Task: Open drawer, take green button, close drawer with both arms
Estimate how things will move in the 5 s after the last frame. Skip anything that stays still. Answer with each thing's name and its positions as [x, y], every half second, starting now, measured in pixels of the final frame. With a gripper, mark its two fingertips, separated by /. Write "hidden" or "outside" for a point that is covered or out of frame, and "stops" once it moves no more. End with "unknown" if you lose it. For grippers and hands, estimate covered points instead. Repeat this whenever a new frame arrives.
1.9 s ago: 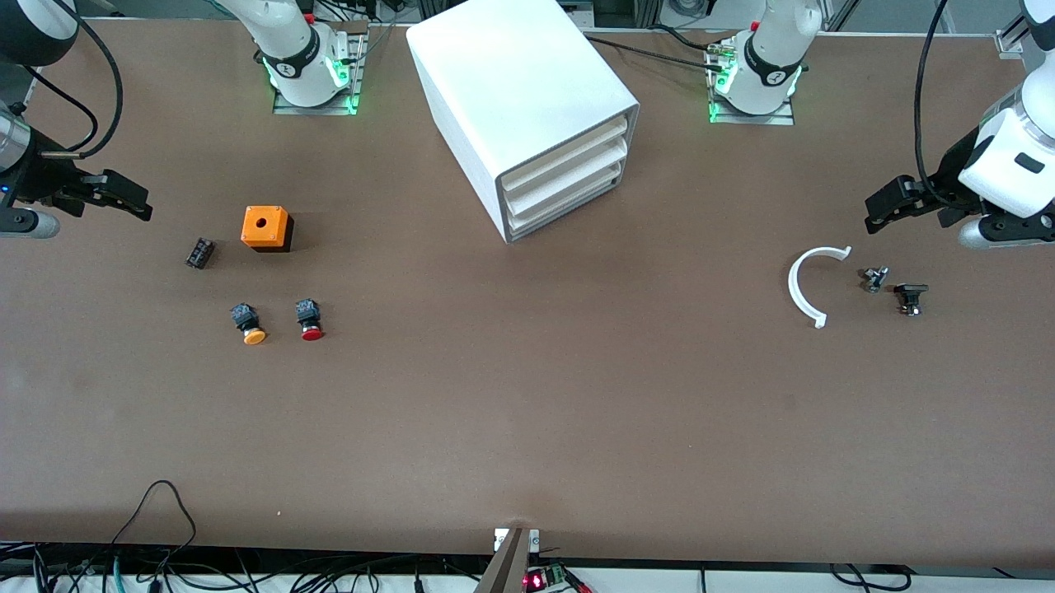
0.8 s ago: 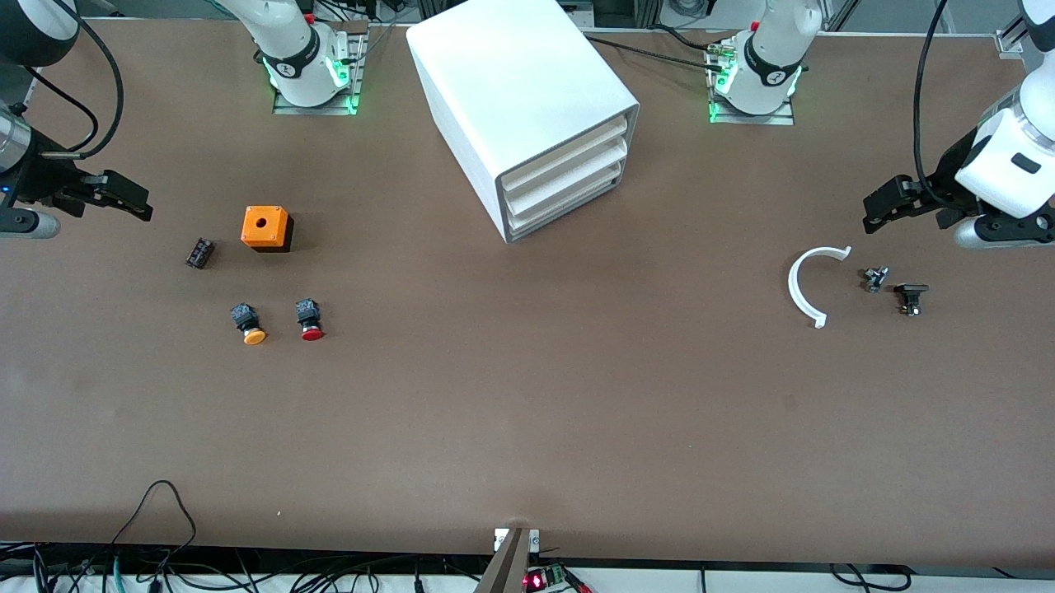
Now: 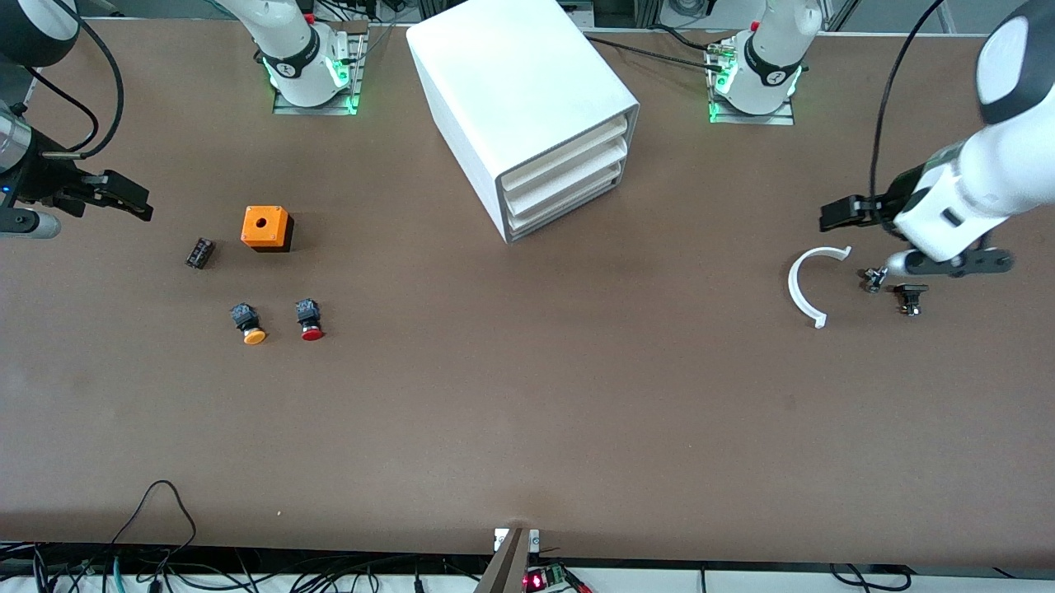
white bottom drawer: [529, 168] [529, 168] [529, 168] [529, 168] [529, 168] [535, 174] [561, 202] [587, 234] stops
green push button: hidden hidden hidden hidden hidden hidden [565, 212] [588, 244] stops
robot's left gripper: [823, 224]/[881, 223] [717, 231]/[756, 238] [649, 206]/[672, 218] [613, 190]/[631, 204] [593, 182]/[610, 195] [578, 180]/[592, 190] [609, 228]/[615, 232] [635, 259]/[648, 268] [710, 279]/[739, 304] [842, 255]/[887, 286] [884, 191]/[951, 213]
robot's right gripper: [84, 211]/[146, 215] [84, 211]/[147, 216] [94, 213]/[155, 217] [155, 227]/[212, 225] [173, 230]/[231, 225] [187, 235]/[244, 229] [216, 237]/[272, 227] [273, 241]/[329, 224] [389, 280]/[440, 252] [515, 274]/[552, 237] [576, 255]/[601, 215]

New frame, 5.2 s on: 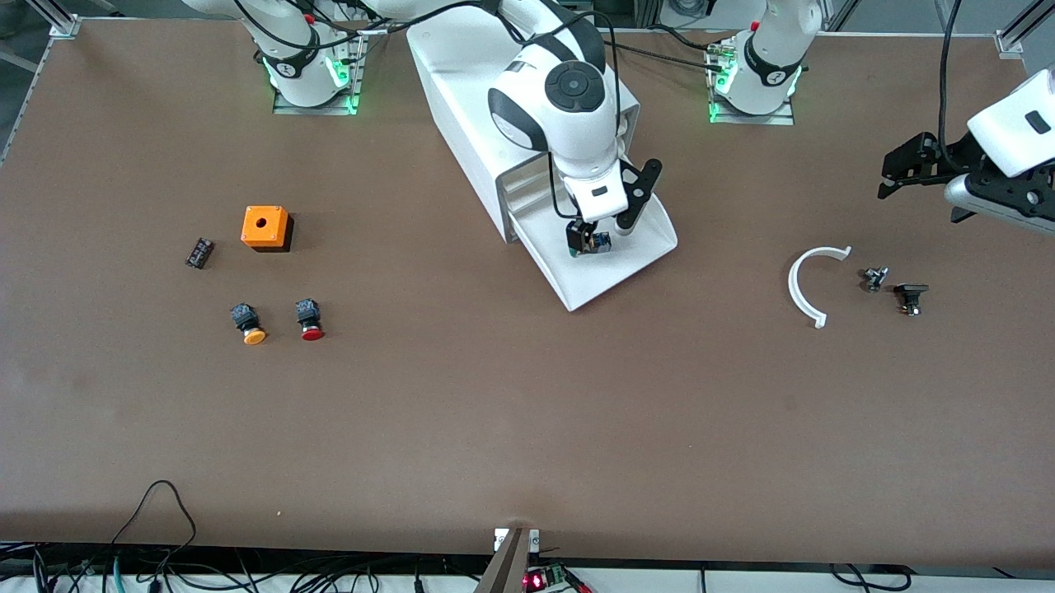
robot's left gripper: [882, 194]/[949, 216] [883, 199]/[949, 220] [881, 201]/[947, 222] [881, 201]/[946, 222] [881, 202]/[946, 223] [881, 202]/[946, 223] [881, 202]/[946, 223] [891, 207]/[956, 226] [892, 213]/[955, 232] [891, 216]/[955, 236] [860, 263]/[921, 280]
robot's right gripper: [586, 248]/[607, 208] [575, 264]/[589, 225] [579, 260]/[590, 222] [579, 264]/[584, 227] [578, 266]/[582, 229] [582, 261]/[586, 224] [578, 265]/[582, 228] [579, 265]/[583, 230] [581, 263]/[584, 237] [581, 259]/[583, 244] [574, 258]/[576, 244]

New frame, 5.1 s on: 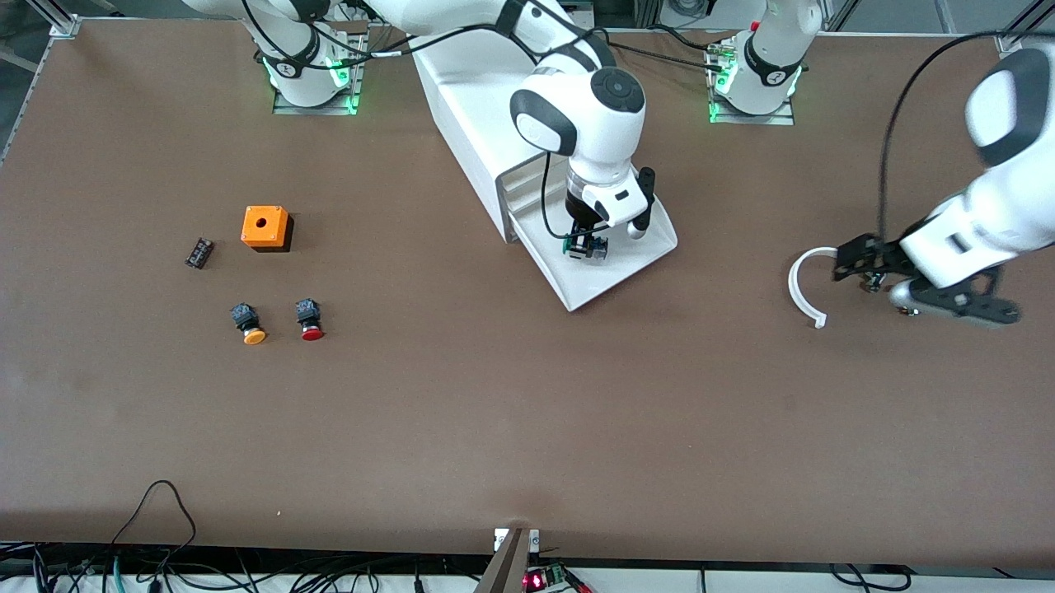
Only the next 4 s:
white bottom drawer: [587, 234] [587, 234] [586, 233] [578, 225] [540, 179] [529, 168] stops
green push button: [585, 245] [565, 260] hidden hidden hidden hidden hidden hidden [371, 310]
robot's left gripper: [836, 276]/[895, 290] [720, 320]/[767, 320] [654, 313]/[694, 303] [621, 273]/[660, 263] [588, 221]/[628, 211] [575, 198]/[615, 190] [617, 251]/[658, 238] [755, 261]/[809, 258] [863, 191]/[930, 195]
robot's right gripper: [574, 257]/[577, 243] [542, 276]/[550, 262] [443, 323]/[461, 314] [374, 318]/[393, 316] [363, 314]/[379, 314] [360, 306]/[375, 305] [336, 307]/[379, 307] [302, 296]/[353, 301] [192, 285]/[247, 299]

